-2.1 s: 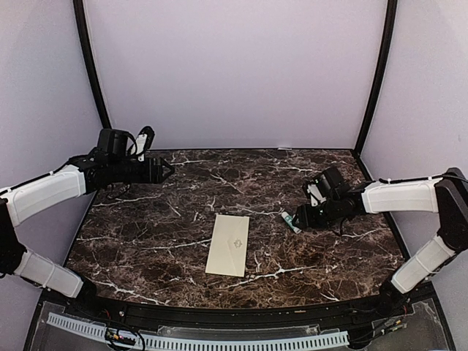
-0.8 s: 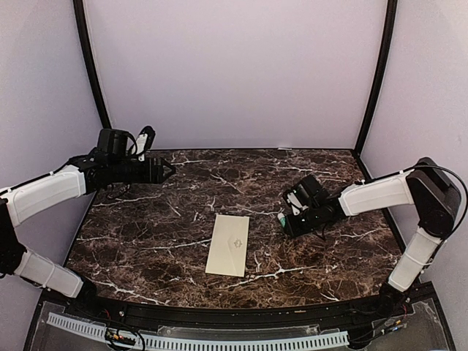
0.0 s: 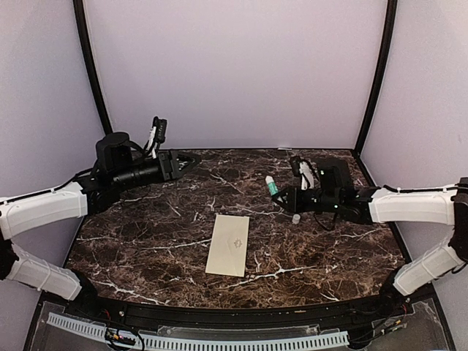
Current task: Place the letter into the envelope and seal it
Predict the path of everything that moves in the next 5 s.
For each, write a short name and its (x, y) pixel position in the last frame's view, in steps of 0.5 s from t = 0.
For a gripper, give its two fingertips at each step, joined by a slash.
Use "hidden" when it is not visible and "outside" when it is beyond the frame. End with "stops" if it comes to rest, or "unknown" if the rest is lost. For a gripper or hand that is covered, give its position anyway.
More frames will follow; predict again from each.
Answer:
green and white glue stick: (273, 190) (255, 153) (251, 153) (248, 156) (248, 158) (248, 161) (247, 163) (246, 161) (241, 161) (233, 161) (223, 160)
robot's left gripper: (192, 161)/(199, 158) (238, 157)/(241, 155) (249, 156)/(252, 155) (249, 151)/(251, 151) (250, 152)/(251, 152) (251, 157)/(252, 158) (251, 158)/(251, 159) (250, 157)/(250, 158) (243, 156)/(246, 157) (228, 154)/(233, 155) (227, 158)/(232, 158)
robot's right gripper: (273, 198)/(277, 198) (256, 162)/(258, 161) (252, 165)/(252, 163) (249, 167)/(250, 165) (247, 168)/(248, 166) (249, 177)/(250, 168) (246, 187)/(244, 182) (245, 185)/(244, 183) (241, 182)/(242, 180) (222, 177)/(227, 175) (219, 176)/(238, 170)

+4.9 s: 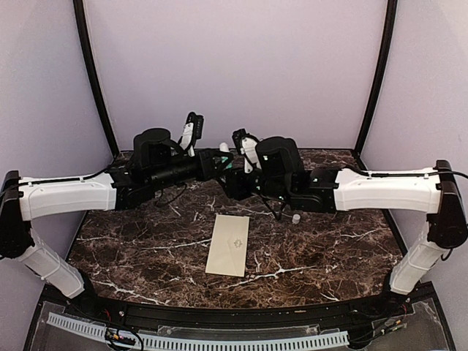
green and white glue stick: (226, 161) (212, 156) (200, 152) (198, 154) stops
robot's left gripper: (228, 158)/(232, 157) (214, 145)/(217, 145) (204, 145)/(203, 147) (203, 146)/(201, 149) (203, 147)/(201, 150) (202, 147)/(200, 150) (203, 147)/(200, 150) (205, 147)/(205, 150) (204, 148)/(208, 150) (202, 152)/(207, 153) (199, 143)/(201, 145)
robot's right gripper: (217, 176)/(234, 172) (251, 159)/(263, 155) (215, 165)/(216, 159) (199, 180)/(199, 175) (198, 178)/(198, 174) (197, 174)/(197, 171) (197, 174)/(197, 171) (200, 170)/(202, 168) (200, 165)/(206, 163) (202, 165)/(213, 162) (225, 159)/(232, 152)

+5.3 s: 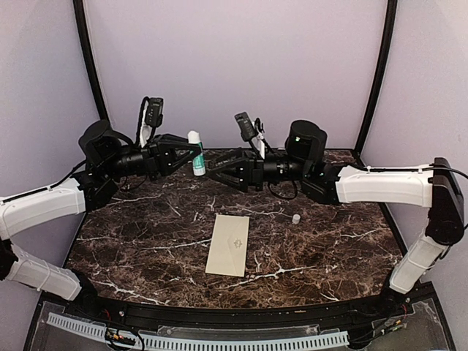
robot's right gripper: (209, 174)/(209, 166) (198, 179)/(196, 173) (197, 176)/(197, 173) (199, 168)/(201, 166) (193, 165)/(198, 163) (208, 159)/(227, 152) (221, 153)/(224, 146) (202, 170)/(201, 164) (197, 172)/(195, 168) (196, 170)/(195, 167) (198, 156)/(199, 155)

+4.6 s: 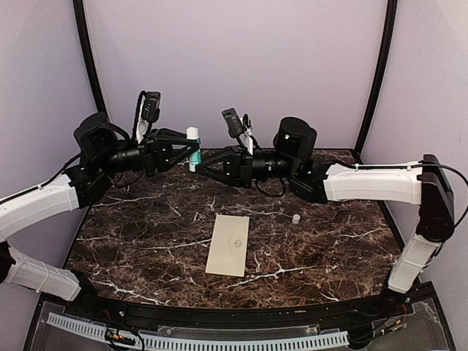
green and white glue stick: (194, 150) (194, 149) (195, 152) (195, 151) (195, 152) (197, 155) (202, 157) (202, 157) (199, 154) stops
robot's left gripper: (199, 141)/(198, 145) (197, 139)/(201, 142) (196, 144)/(200, 146) (198, 142)/(198, 144) (199, 142)/(198, 145) (201, 143)/(200, 149) (209, 151)/(209, 154) (208, 151)/(208, 153) (206, 147)/(206, 149) stops
robot's right gripper: (196, 169)/(196, 166) (198, 150)/(200, 149) (213, 160)/(222, 156) (195, 160)/(200, 153) (191, 167)/(194, 161) (193, 169)/(195, 165) (200, 172)/(202, 169) (200, 171)/(203, 167) (206, 174)/(209, 165) (199, 178)/(200, 173) (198, 174)/(199, 172)

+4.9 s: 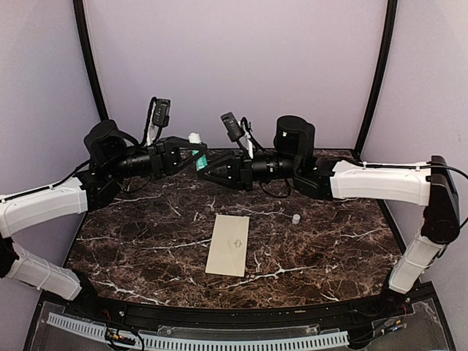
green and white glue stick: (199, 154) (200, 155) (197, 155) (194, 154) (195, 154) (199, 153) (200, 154) (198, 153) (194, 150) (192, 148) (191, 147)
robot's left gripper: (206, 146)/(205, 148) (204, 147)/(205, 149) (202, 149)/(206, 150) (203, 154)/(207, 155) (200, 149)/(203, 150) (206, 147)/(206, 149) (207, 148)/(206, 150) (206, 151)/(209, 153) (199, 147)/(203, 149) (197, 140)/(199, 142) (198, 139)/(197, 142)
robot's right gripper: (198, 175)/(199, 172) (200, 171)/(202, 169) (197, 168)/(202, 166) (201, 170)/(217, 162) (227, 164)/(235, 158) (206, 176)/(209, 169) (200, 171)/(200, 169) (200, 172)/(203, 170) (191, 166)/(198, 164) (213, 156)/(225, 146) (193, 176)/(197, 168)

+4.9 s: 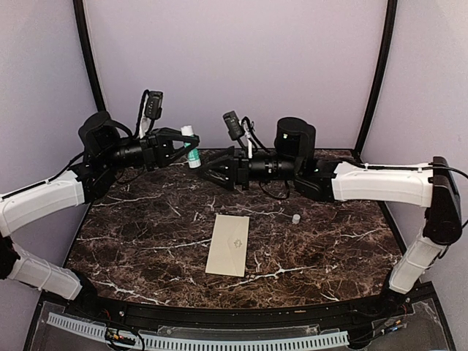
green and white glue stick: (191, 147) (192, 148) (193, 149) (196, 151) (198, 155) (213, 175) (219, 185) (219, 185) (220, 182) (223, 176) (227, 165)
robot's left gripper: (198, 139)/(197, 141) (199, 141)/(198, 144) (199, 142)/(198, 144) (200, 143)/(202, 144) (201, 149)/(205, 150) (213, 161)/(215, 163) (228, 180)/(228, 184) (228, 180)/(228, 184) stops
robot's right gripper: (197, 173)/(201, 165) (188, 168)/(190, 164) (188, 167)/(189, 164) (190, 162)/(195, 160) (191, 168)/(206, 163) (242, 153)/(256, 151) (220, 168)/(227, 163) (215, 168)/(218, 166) (213, 169)/(215, 167) (220, 157)/(223, 156) (226, 145)/(228, 144)

